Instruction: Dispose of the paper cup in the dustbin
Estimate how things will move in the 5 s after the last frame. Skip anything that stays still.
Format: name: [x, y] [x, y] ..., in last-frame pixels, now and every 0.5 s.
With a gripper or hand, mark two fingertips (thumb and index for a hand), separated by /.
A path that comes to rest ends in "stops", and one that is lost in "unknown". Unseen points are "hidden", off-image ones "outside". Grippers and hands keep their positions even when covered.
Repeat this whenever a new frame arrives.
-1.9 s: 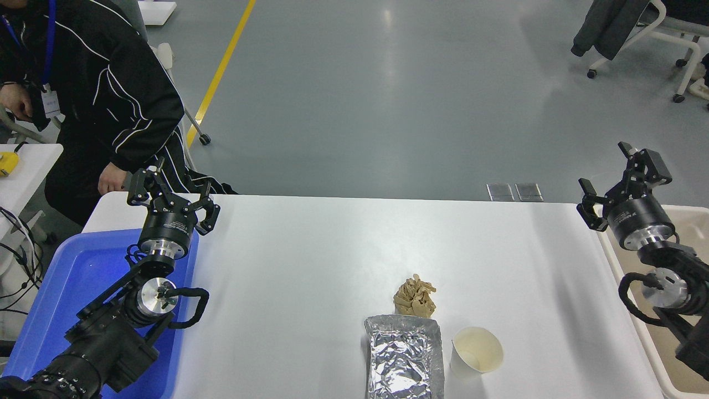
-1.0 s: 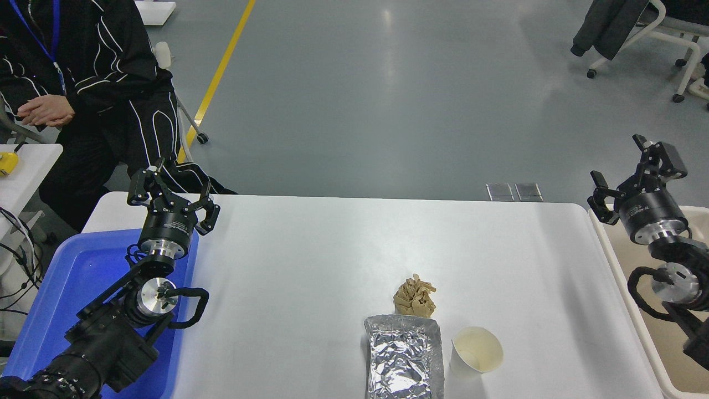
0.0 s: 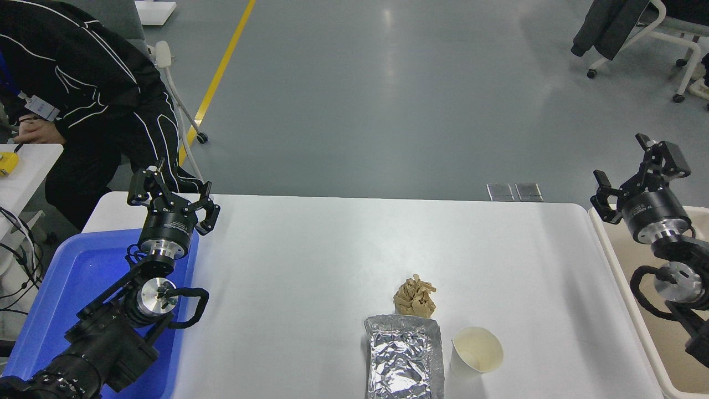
white paper cup: [476, 352] [476, 352] [476, 352] [476, 352] [476, 352] [476, 352] [476, 352] [479, 352] [487, 346] [486, 335] [451, 230]
human hand on the left: [27, 125]/[33, 136] outside outside outside [24, 122]/[33, 133] [51, 121]/[61, 135] stops
human hand on the right: [21, 124]/[13, 140] outside outside outside [16, 124]/[8, 139] [43, 129]/[36, 139] [41, 130]/[33, 139] stops
robot's right gripper: [643, 132]/[602, 165] [623, 105]/[590, 143] [521, 93]/[533, 127] [479, 208]/[513, 198] [463, 290]/[489, 264] [467, 331]/[491, 303] [468, 347]/[492, 320] [477, 343]/[484, 334] [492, 343]/[492, 343] [491, 326]/[491, 326] [461, 234]/[461, 234]

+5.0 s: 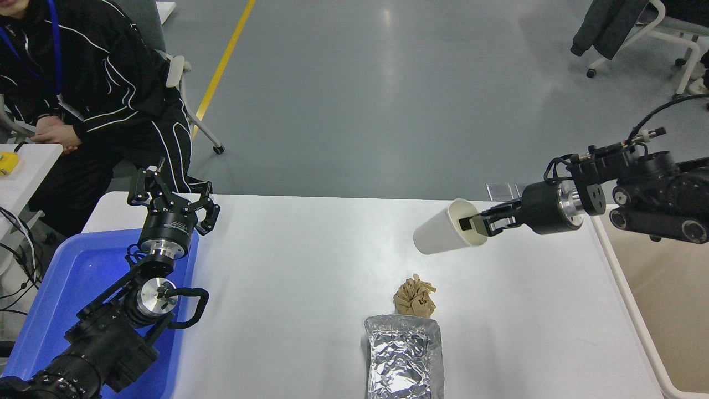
white paper cup: [450, 227] [544, 131] [642, 103] hidden hidden [695, 295] hidden hidden hidden hidden hidden
robot's right gripper: [460, 232]/[460, 232] [493, 103]/[493, 103] [651, 89]/[651, 89] outside outside outside outside outside outside/[700, 44] [641, 44]/[602, 92] [591, 87]/[555, 127]

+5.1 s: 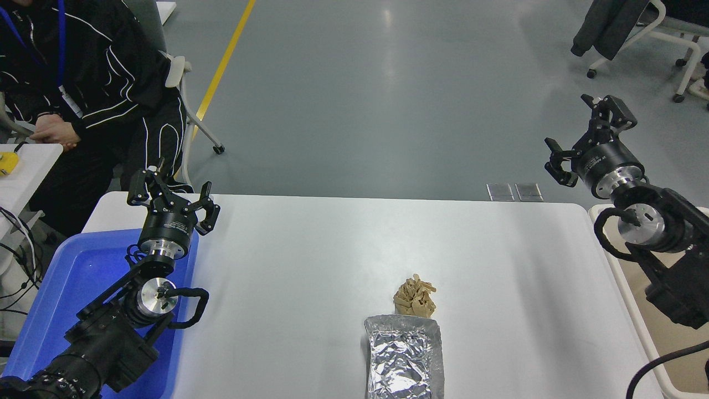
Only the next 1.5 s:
robot's right gripper: [589, 91]/[553, 131] [580, 105]/[545, 143] [577, 109]/[542, 146] [577, 111]/[542, 149]

